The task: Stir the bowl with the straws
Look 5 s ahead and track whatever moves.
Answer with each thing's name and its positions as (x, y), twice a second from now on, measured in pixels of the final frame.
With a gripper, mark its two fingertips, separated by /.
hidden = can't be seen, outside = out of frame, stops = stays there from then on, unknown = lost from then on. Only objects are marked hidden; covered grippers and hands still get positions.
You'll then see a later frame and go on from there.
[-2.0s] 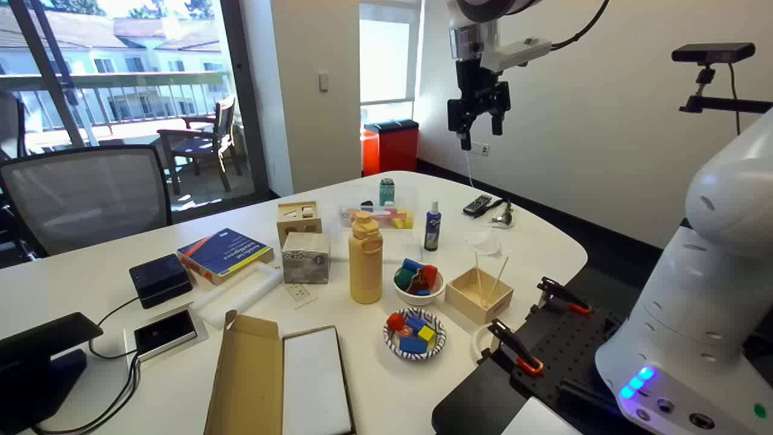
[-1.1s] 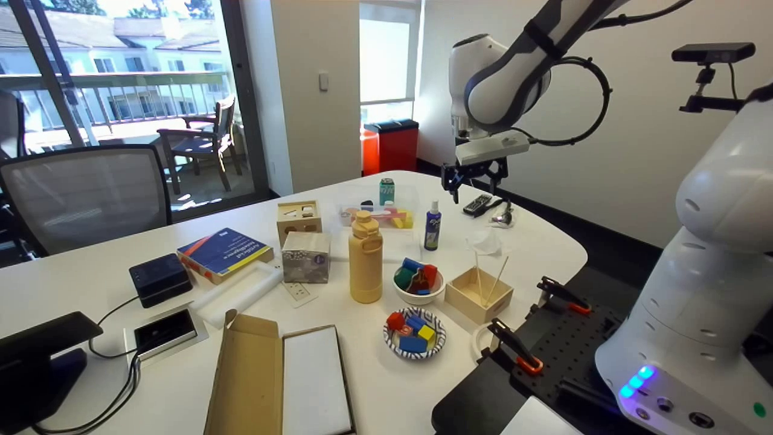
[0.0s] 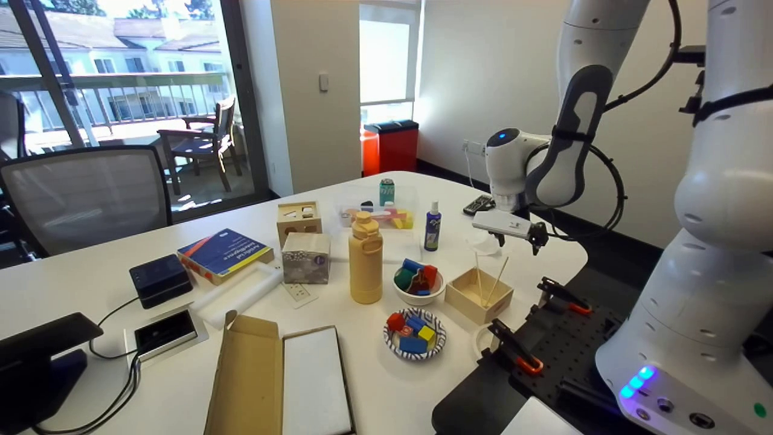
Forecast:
gripper: (533, 252)/(502, 244) (516, 275)/(488, 266) (508, 271)/(480, 262) (500, 263)/(472, 253) (501, 265)/(473, 256) (498, 268)/(470, 260) (493, 271)/(466, 262) (495, 273)/(468, 265) stops

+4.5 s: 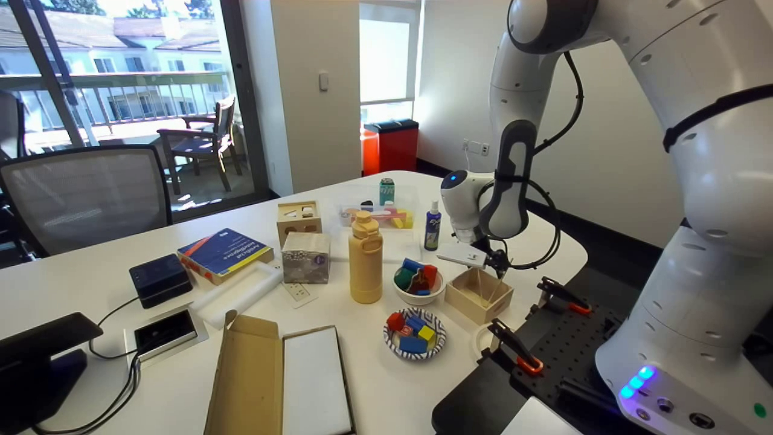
thin pale straw: (479, 279) (480, 279) (481, 279) (482, 279) (484, 279) (487, 280) (491, 280) (494, 281) (494, 282) (487, 279) (472, 256)
thin pale straw: (498, 283) (498, 283) (499, 283) (500, 283) (500, 283) (500, 283) (500, 283) (500, 283) (495, 282) (487, 279) (472, 256)
gripper: (499, 276)/(471, 270) (498, 273)/(471, 268) (499, 266)/(473, 263) (505, 267)/(479, 263) (508, 267)/(482, 264) (517, 270)/(490, 268) (524, 272)/(498, 269) (520, 275)/(505, 273) (510, 274)/(509, 274) (504, 266)/(503, 266) (486, 232)/(484, 232)

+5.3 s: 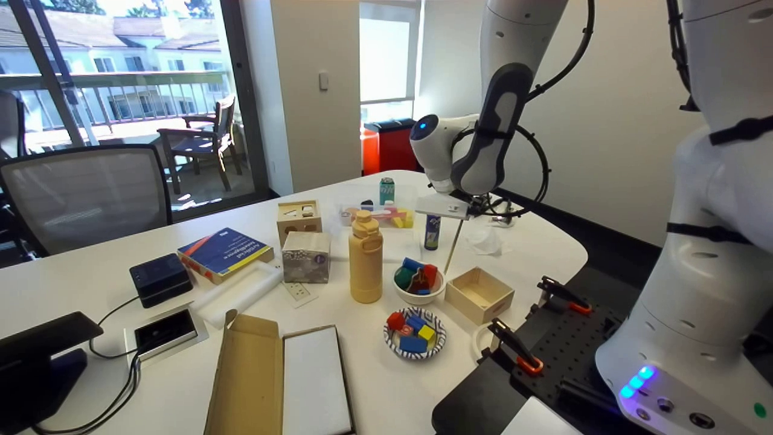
thin pale straw: (454, 245) (442, 253) (438, 263) (434, 269) (429, 269) (428, 268) (427, 271) (424, 271) (425, 271) (424, 275) (421, 277)
thin pale straw: (454, 245) (442, 253) (443, 263) (439, 269) (429, 269) (428, 268) (428, 271) stops
gripper: (467, 219)/(466, 219) (456, 221)/(454, 221) (458, 228)/(457, 227) (451, 235)/(449, 235) (441, 229)/(439, 228) (442, 226)/(440, 225) (441, 235)/(439, 235) (433, 233)/(431, 233) (440, 231)/(438, 231) (439, 240)/(438, 240) (433, 242)/(432, 242)

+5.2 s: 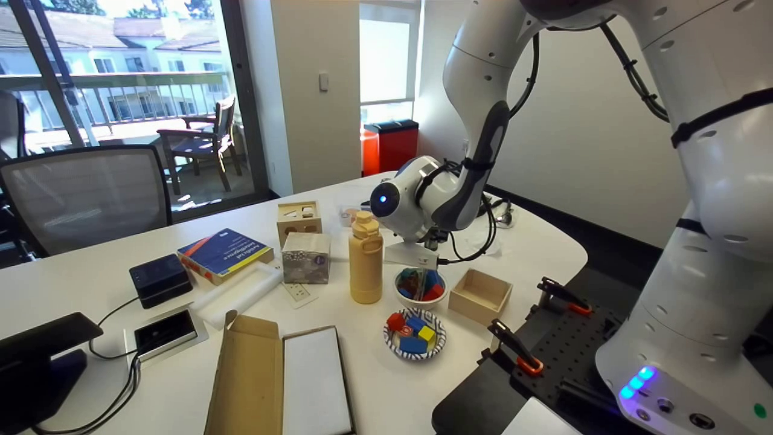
thin pale straw: (420, 277) (428, 276) (427, 272) (429, 271) (435, 277) stops
thin pale straw: (425, 275) (431, 272) (432, 260) (441, 250) (463, 247) (482, 247) (494, 250) (492, 258) (489, 266) (487, 272) (488, 272)
gripper: (433, 242)/(432, 242) (440, 249)/(439, 248) (443, 243)/(442, 242) (450, 235)/(448, 235) (471, 229)/(470, 228) (501, 222)/(499, 222) (505, 229)/(503, 229) (503, 243)/(501, 243) (499, 251)/(497, 250) (499, 256)/(490, 254) (504, 254)/(480, 250)

